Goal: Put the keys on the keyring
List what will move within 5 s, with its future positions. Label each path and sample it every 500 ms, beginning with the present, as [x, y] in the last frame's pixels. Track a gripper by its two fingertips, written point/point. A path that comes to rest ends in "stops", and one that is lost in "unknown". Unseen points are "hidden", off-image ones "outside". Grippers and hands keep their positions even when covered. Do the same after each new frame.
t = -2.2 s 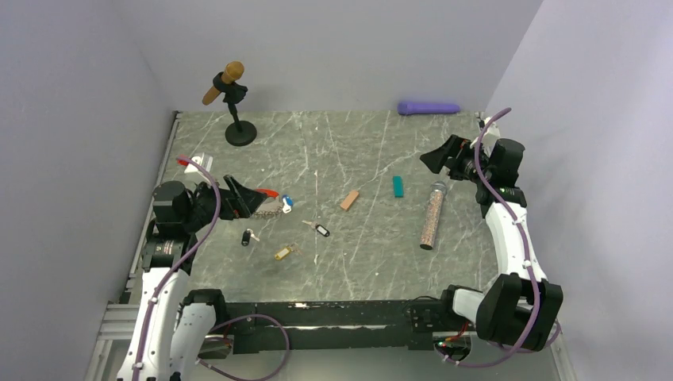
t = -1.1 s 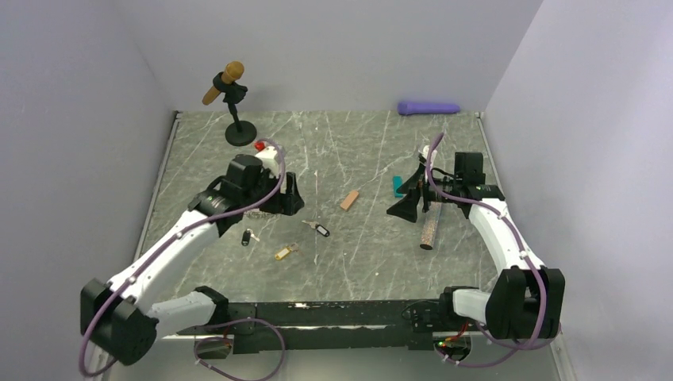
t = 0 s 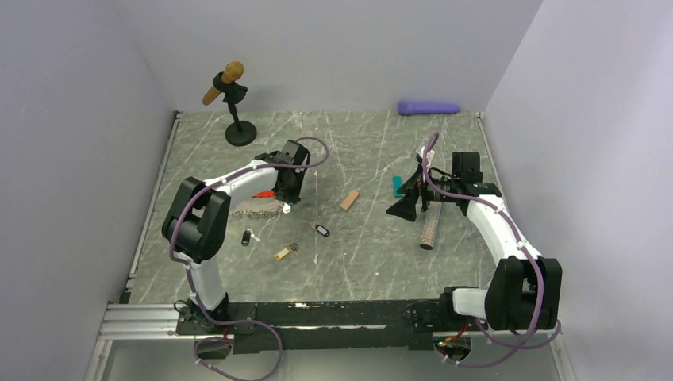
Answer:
key with blue tag: [287, 203] [287, 203] [287, 203] hidden [341, 226] [344, 225] [344, 228] [345, 228] [346, 228] [353, 227] [359, 227]
robot's left gripper: [289, 202]/[293, 203] [289, 207]/[291, 207] [291, 207]/[291, 207] [325, 207]/[325, 207] [337, 221]/[337, 221] [343, 220]/[343, 220] [341, 223]/[341, 223] [342, 225]/[342, 225] [345, 222]/[345, 222] [341, 218]/[344, 231] [328, 219]/[331, 233]
robot's right gripper: [387, 210]/[397, 192] [387, 210]/[397, 192] [387, 211]/[397, 193] [378, 229]/[372, 200] [359, 233]/[351, 214] [348, 228]/[345, 222] [350, 226]/[348, 219] [350, 225]/[348, 219] [348, 224]/[347, 221] [349, 222]/[349, 222] [363, 224]/[363, 224]

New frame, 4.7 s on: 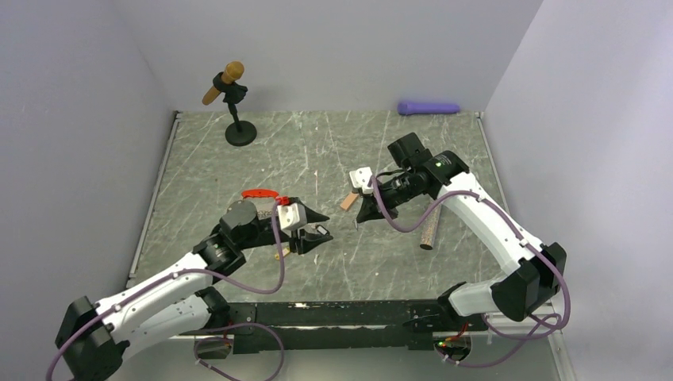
robot's left gripper: [329, 219]/[333, 236] [337, 221]/[339, 230] [350, 220]/[352, 228] [335, 220]/[337, 228] [327, 225]/[329, 233] [333, 226]/[335, 231] [341, 226]/[343, 232] stops
robot's right gripper: [357, 221]/[357, 221] [363, 224]/[363, 224] [362, 231]/[362, 231] [357, 224]/[357, 224] [357, 227]/[357, 227] [349, 224]/[349, 224] stops

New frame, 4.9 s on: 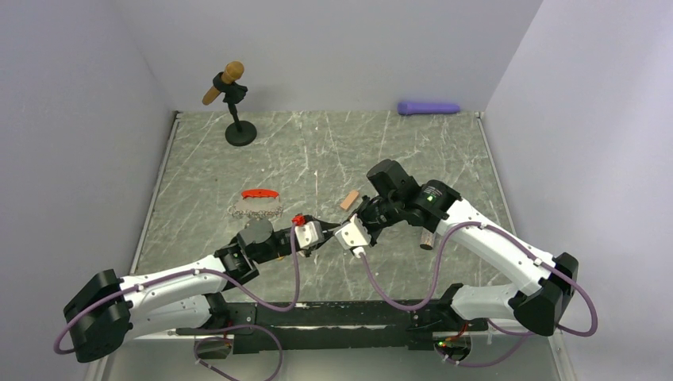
robot's left gripper: [340, 225]/[342, 229] [341, 226]/[342, 229] [339, 226]/[339, 226] [329, 233]/[329, 233] [329, 230]/[329, 230] [329, 230]/[329, 230] [320, 224]/[328, 245] [329, 228]/[333, 237] [331, 222]/[335, 230] stops

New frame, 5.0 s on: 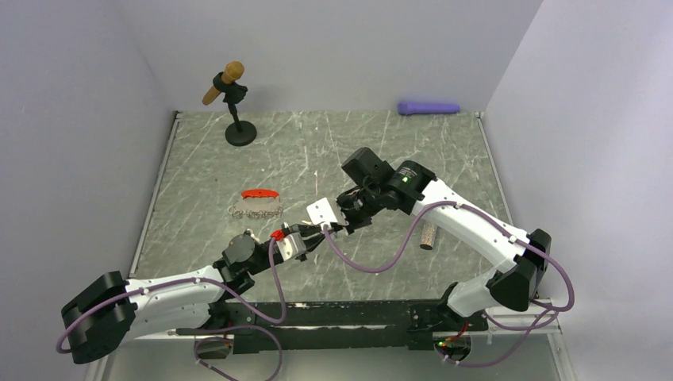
key with blue tag: hidden hidden hidden hidden [326, 228] [326, 226] [325, 225] [325, 224] [329, 224] [336, 224] [342, 224]
robot's left gripper: [334, 225]/[335, 229] [333, 227]/[335, 230] [332, 228]/[332, 228] [318, 226]/[318, 226] [324, 223]/[324, 223] [325, 223]/[325, 223] [323, 221]/[323, 221] [322, 220]/[322, 220] [322, 220]/[322, 220] [322, 219]/[323, 221] [294, 215]/[308, 235]
robot's right gripper: [337, 227]/[337, 227] [337, 227]/[337, 227] [336, 229]/[334, 224] [339, 216]/[336, 204] [330, 218]/[328, 211] [328, 219]/[326, 213] [329, 219]/[326, 211] [329, 221]/[327, 215] [325, 221]/[324, 217] [325, 220]/[325, 220] [348, 219]/[348, 219]

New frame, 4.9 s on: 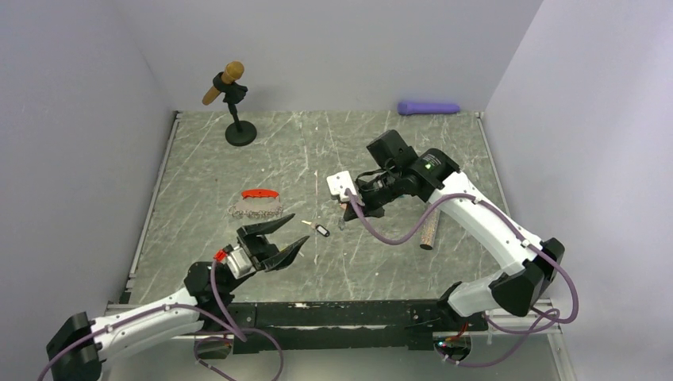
key with blue tag: [342, 224] hidden hidden [388, 234] [384, 234] stops
robot's left gripper: [296, 215]/[309, 235] [295, 222]/[308, 240] [296, 225]/[308, 243] [294, 226]/[306, 244] [295, 227]/[306, 244] [295, 227]/[307, 245] [294, 227]/[306, 244] [294, 227]/[306, 244] [286, 215]/[307, 239] [262, 193]/[290, 202] [261, 198]/[288, 204]
robot's right gripper: [345, 219]/[345, 219] [397, 228]/[397, 228] [406, 237]/[406, 237] [388, 234]/[388, 234] [379, 234]/[379, 234] [376, 233]/[377, 233] [376, 235]/[376, 232] [376, 234]/[378, 229] [379, 218]/[381, 211] stops

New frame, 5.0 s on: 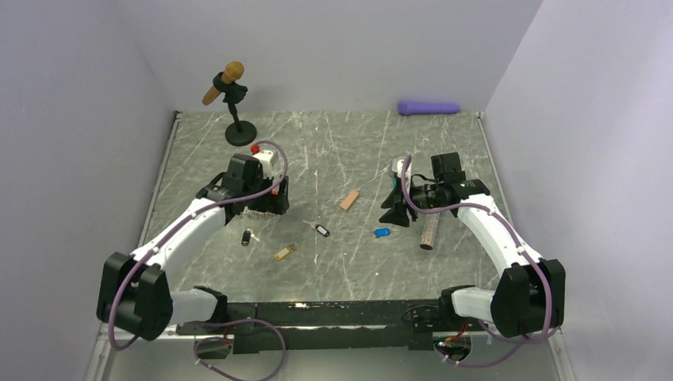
robot's left gripper: [261, 200]/[288, 206] [258, 192]/[285, 197] [245, 195]/[268, 188] [249, 186]/[257, 185] [229, 182]/[255, 181] [242, 204]/[255, 203] [241, 203]/[251, 203] [244, 201]/[253, 202] [245, 209]/[251, 209] stops
robot's right gripper: [379, 220]/[381, 207] [380, 220]/[382, 207] [379, 221]/[381, 207] [379, 221]/[380, 207] [379, 222]/[380, 207] [379, 223]/[380, 208] [379, 227]/[379, 211] [379, 230]/[379, 214] stops

